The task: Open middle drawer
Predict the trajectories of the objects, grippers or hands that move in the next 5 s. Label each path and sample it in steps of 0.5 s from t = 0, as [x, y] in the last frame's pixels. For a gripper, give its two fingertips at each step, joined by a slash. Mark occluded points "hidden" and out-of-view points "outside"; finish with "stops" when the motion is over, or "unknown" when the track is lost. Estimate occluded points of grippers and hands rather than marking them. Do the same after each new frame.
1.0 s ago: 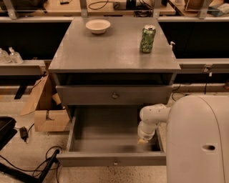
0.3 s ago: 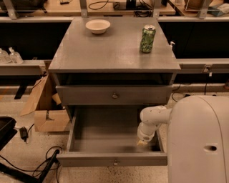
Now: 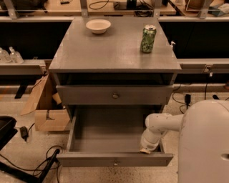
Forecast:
robot gripper: [142, 152]/[143, 154] [141, 153]/[143, 154] [141, 153]/[142, 155] [141, 153]/[142, 155] [141, 153]/[142, 155] [142, 154]/[143, 156] [141, 154]/[142, 156] [141, 155]/[142, 156] [142, 149]/[143, 151] [146, 138]/[147, 140] [160, 122]/[161, 125]

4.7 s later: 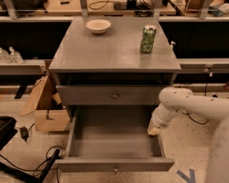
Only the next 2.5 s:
robot gripper: [148, 132]/[150, 134] [165, 117]/[166, 120] [181, 109]/[182, 113] [183, 110]/[185, 114] [185, 103]/[189, 122] [185, 91]/[194, 134]

